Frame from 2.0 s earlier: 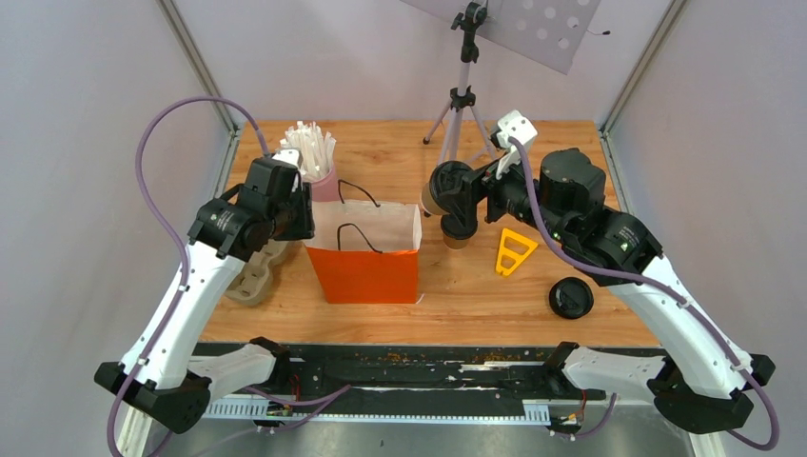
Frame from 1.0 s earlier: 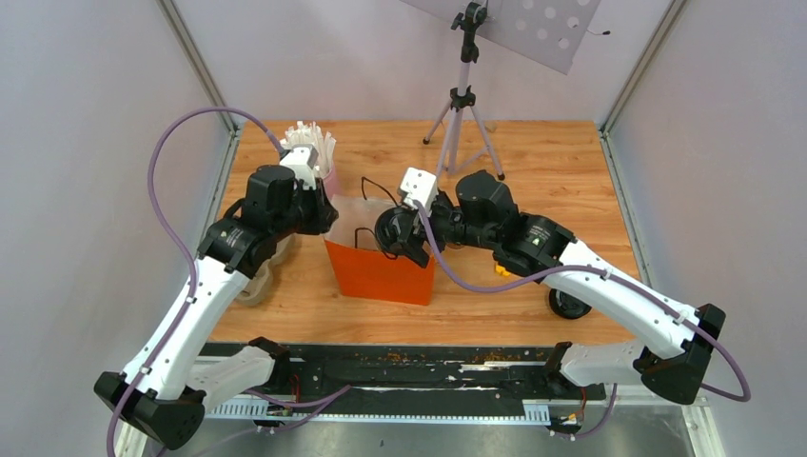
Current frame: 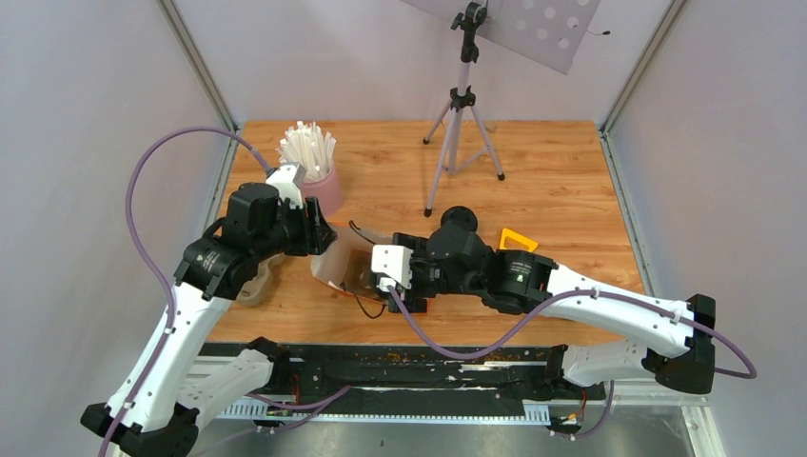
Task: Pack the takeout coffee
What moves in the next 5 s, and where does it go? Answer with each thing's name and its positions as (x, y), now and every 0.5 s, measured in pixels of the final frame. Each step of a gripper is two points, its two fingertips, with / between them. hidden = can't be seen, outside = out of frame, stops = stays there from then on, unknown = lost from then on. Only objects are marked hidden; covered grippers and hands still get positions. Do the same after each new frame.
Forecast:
brown coffee cup with black lid: hidden hidden hidden (392, 250) (389, 252) (381, 255) (371, 252) (366, 250) stops
robot's left gripper: (318, 233)/(336, 234) (326, 227)/(326, 227) (325, 220)/(330, 221) (310, 248)/(331, 253) (318, 261)/(334, 265) (324, 264)/(324, 264) (323, 270)/(325, 271) (307, 266)/(324, 269) (306, 260)/(321, 261) (322, 260)/(322, 260) (324, 263)/(324, 263)
robot's right gripper: (390, 294)/(393, 255) (390, 276)/(396, 238) (392, 262)/(396, 226) (391, 282)/(391, 246) (385, 282)/(384, 246) (381, 287)/(377, 251) (373, 279)/(369, 245) (367, 274)/(365, 239) (369, 277)/(368, 242) (365, 284)/(360, 249) (371, 272)/(364, 240)

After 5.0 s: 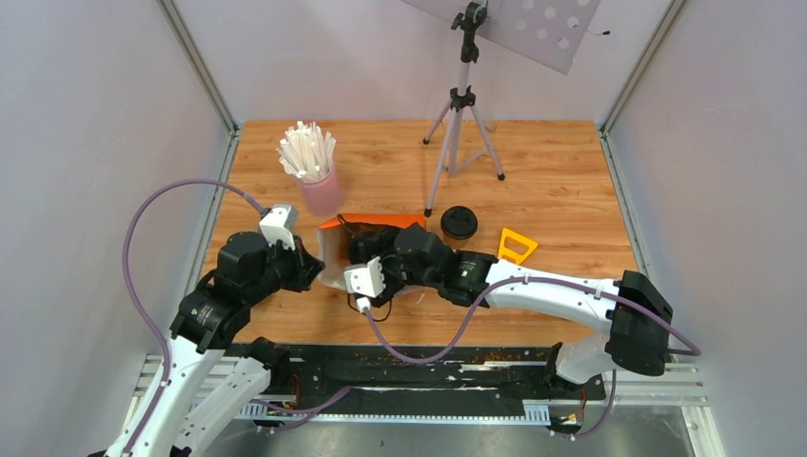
brown coffee cup with black lid: (363, 246) (366, 242) (368, 237) (368, 237) (369, 237) (369, 237) (370, 237) (377, 238) (386, 237) stops
robot's left gripper: (324, 263)/(324, 263) (325, 269)/(325, 269) (331, 265)/(331, 265) (334, 268)/(334, 268) (334, 269)/(334, 269) (334, 269)/(334, 269) (335, 272)/(335, 272) stops
robot's right gripper: (372, 271)/(365, 239) (364, 265)/(355, 233) (381, 261)/(370, 231) (387, 265)/(375, 236) (388, 262)/(377, 233) (385, 263)/(374, 234) (383, 262)/(371, 233) (387, 261)/(376, 233) (395, 256)/(385, 227) stops

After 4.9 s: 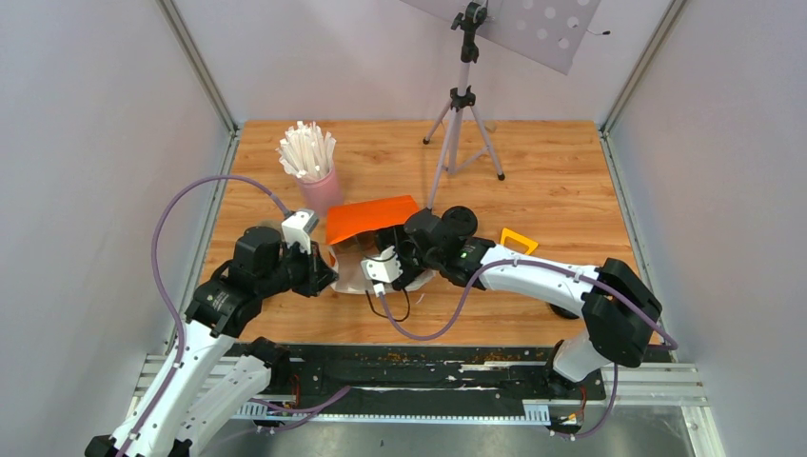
brown coffee cup with black lid: (391, 235) (391, 235) (395, 236) (397, 236) (393, 233) (383, 233) (378, 234) (375, 236) (372, 237) stops
robot's right gripper: (399, 256)/(390, 227) (400, 255)/(391, 226) (405, 258)/(396, 229) (407, 258)/(398, 229) (400, 257)/(392, 226) (379, 263)/(372, 232) (371, 258)/(365, 228) (367, 258)/(361, 227) (366, 260)/(360, 230) (365, 258)/(360, 229) (362, 255)/(359, 225)

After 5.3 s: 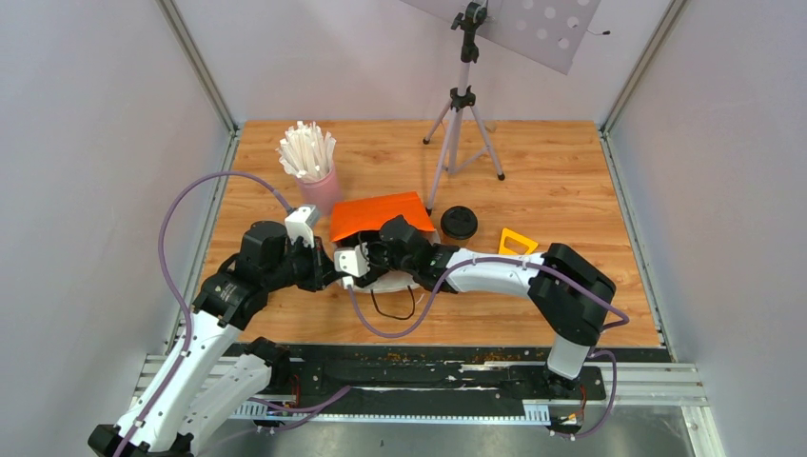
brown coffee cup with black lid: (458, 227) (458, 227) (458, 227) (458, 227) (458, 227) (458, 227) (458, 227) (477, 231) (470, 239) stops
robot's right gripper: (362, 255)/(359, 225) (365, 263)/(360, 229) (368, 264)/(363, 235) (368, 257)/(367, 247) (361, 252)/(361, 245) (357, 250)/(356, 242) (355, 247)/(354, 239) (366, 240)/(367, 227) (375, 257)/(374, 244) (372, 266)/(371, 253) (371, 261)/(370, 246)

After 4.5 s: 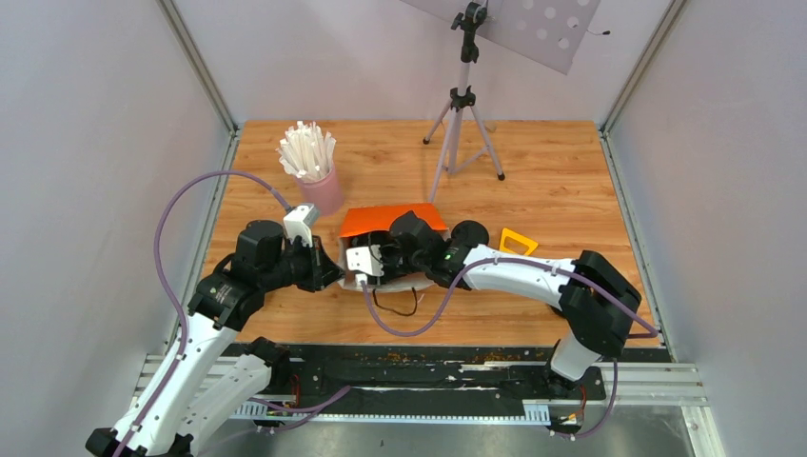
robot's right gripper: (373, 267)/(371, 254) (372, 262)/(370, 246) (374, 261)/(372, 240) (375, 264)/(374, 238) (374, 277)/(367, 240) (370, 276)/(362, 238) (380, 277)/(371, 238) (383, 277)/(370, 240) (375, 272)/(363, 240) (371, 266)/(362, 240) (377, 267)/(370, 238)

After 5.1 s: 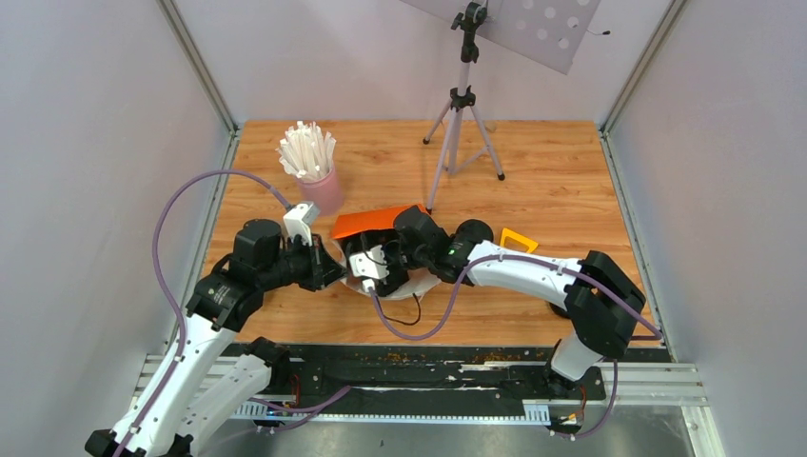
robot's right gripper: (378, 272)/(369, 237) (372, 277)/(361, 238) (365, 270)/(356, 241) (362, 264)/(357, 239) (369, 262)/(367, 235) (364, 274)/(367, 234) (351, 274)/(362, 236) (347, 270)/(368, 237) (348, 263)/(368, 237) (352, 262)/(369, 235) (364, 261)/(380, 232)

